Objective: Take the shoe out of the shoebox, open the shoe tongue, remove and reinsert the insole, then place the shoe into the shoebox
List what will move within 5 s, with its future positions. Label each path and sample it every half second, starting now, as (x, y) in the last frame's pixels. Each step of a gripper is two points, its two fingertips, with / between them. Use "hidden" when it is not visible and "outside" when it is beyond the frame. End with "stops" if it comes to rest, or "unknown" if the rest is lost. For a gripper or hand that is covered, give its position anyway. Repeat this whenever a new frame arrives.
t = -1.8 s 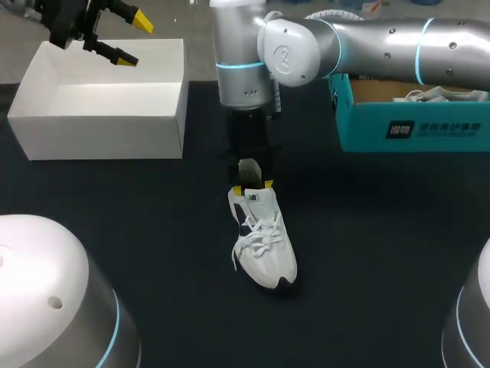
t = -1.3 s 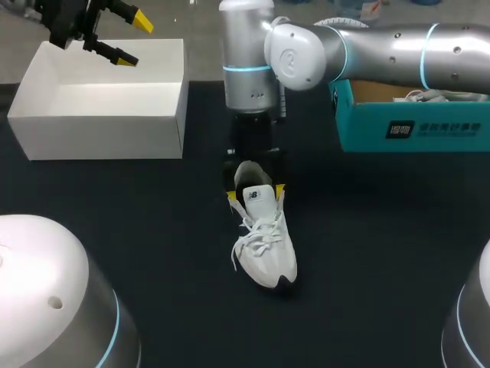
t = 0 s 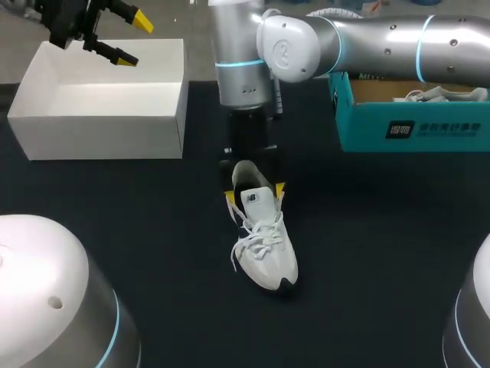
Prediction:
robot's right gripper: (236, 205)/(274, 198) (236, 206)/(275, 200) (234, 216)/(275, 212) (247, 229)/(286, 227) (260, 220)/(268, 219) (270, 211)/(270, 211) (273, 207)/(273, 207) (265, 206)/(265, 206) (260, 195)/(260, 195) (254, 184)/(254, 184) (263, 171)/(263, 171)

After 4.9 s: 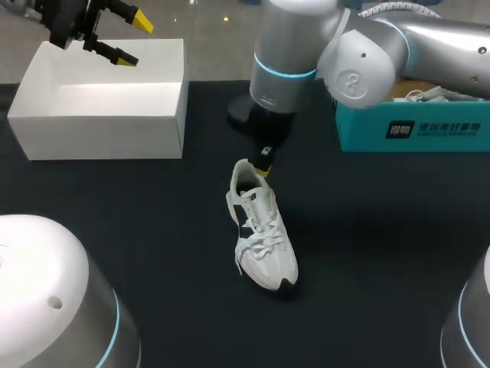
white sneaker: (263, 228) (263, 228) (263, 228) (263, 228) (263, 228) (263, 225) (268, 199) (287, 155) (297, 144) (331, 132) (395, 107)
robot's right gripper: (262, 175)/(262, 175) (251, 162)/(251, 156) (247, 176)/(244, 146) (252, 179)/(247, 149) (248, 180)/(243, 156) (245, 177)/(244, 169) (260, 154)/(260, 151) (274, 93)/(274, 89) (280, 85)/(279, 82) (305, 75)/(304, 71) (374, 54)/(374, 50)

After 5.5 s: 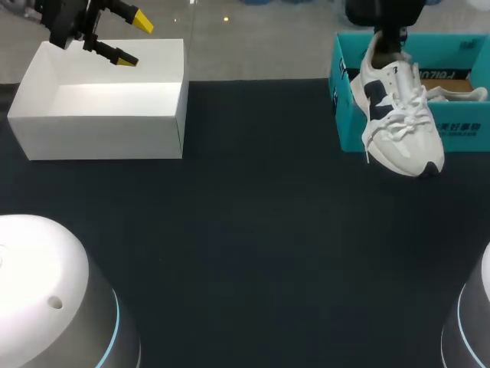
white sneaker: (398, 107) (443, 82) (450, 71) (458, 59) (465, 48) (458, 38) (452, 29) (440, 19) (425, 10) (423, 15) (416, 40)
robot's right gripper: (378, 54)/(378, 51) (425, 28)/(425, 24) (451, 16)/(451, 12) (458, 5)/(458, 1) (467, 1)/outside outside outside outside outside (485, 4)/(488, 3) (474, 32)/(479, 31)

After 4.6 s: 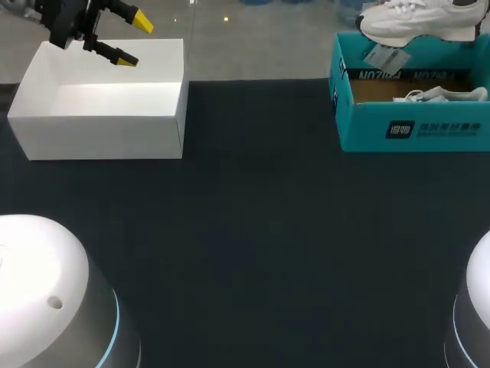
white sneaker: (423, 17) (414, 46) (415, 61) (414, 73) (413, 81) stops
robot's left gripper: (151, 32)/(139, 62) (151, 32)/(139, 62) (151, 32)/(139, 62) (151, 32)/(139, 62) (151, 32)/(139, 62) (151, 32)/(139, 62) (151, 32)/(139, 62) (151, 32)/(139, 62) (151, 32)/(139, 62) (151, 32)/(139, 62) (155, 16)/(141, 50)
robot's right gripper: (485, 8)/(488, 7) (474, 35)/(478, 35) (473, 52)/(477, 51) (470, 68)/(473, 67) (465, 79)/(469, 78) (465, 79)/(471, 79) (452, 65)/(484, 61) (444, 42)/(480, 43) (450, 22)/(487, 24) (452, 11)/(488, 13) (451, 17)/(488, 21)

